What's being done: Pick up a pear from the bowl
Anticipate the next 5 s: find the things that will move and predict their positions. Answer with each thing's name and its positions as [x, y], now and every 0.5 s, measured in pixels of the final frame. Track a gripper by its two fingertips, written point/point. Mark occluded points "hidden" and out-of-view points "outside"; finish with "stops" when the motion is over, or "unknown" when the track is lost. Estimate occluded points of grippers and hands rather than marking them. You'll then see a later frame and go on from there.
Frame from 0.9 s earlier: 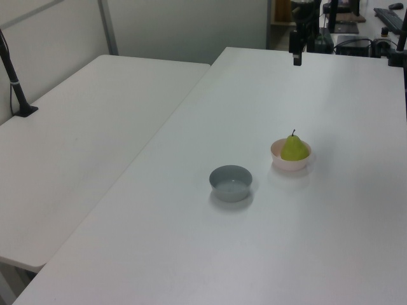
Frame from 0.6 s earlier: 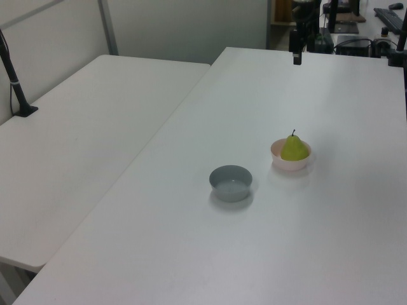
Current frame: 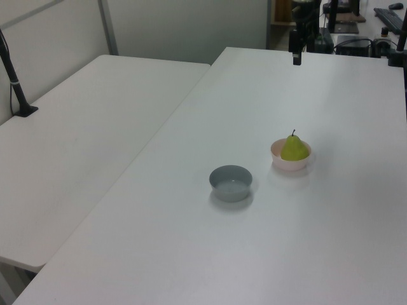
green pear: [294, 150] [294, 150] [294, 150] [294, 150] [294, 150] [294, 150] [294, 150] [294, 151] [295, 151] [295, 150] [296, 133]
gripper: [310, 53]/[298, 65] [310, 53]/[298, 65] [309, 55]/[297, 67] [300, 65]/[293, 79] [294, 82]/[291, 97] [296, 104]/[296, 119] [298, 125]/[299, 140] [295, 142]/[297, 158] [293, 148]/[296, 162] [293, 148]/[295, 161] [294, 129]/[296, 142]

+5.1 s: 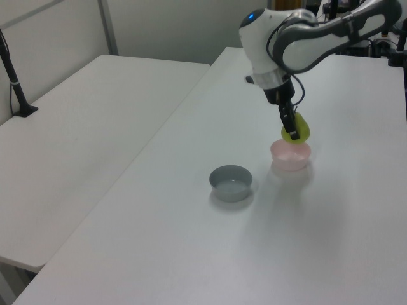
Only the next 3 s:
green pear: [296, 129] [300, 111] [307, 94] [299, 111] [295, 121] stops
gripper: [295, 125]/[296, 138] [298, 111]/[299, 123] [307, 92]/[306, 102] [299, 109]/[298, 120] [296, 118]/[294, 129] [293, 108]/[290, 122] [300, 66]/[291, 79]

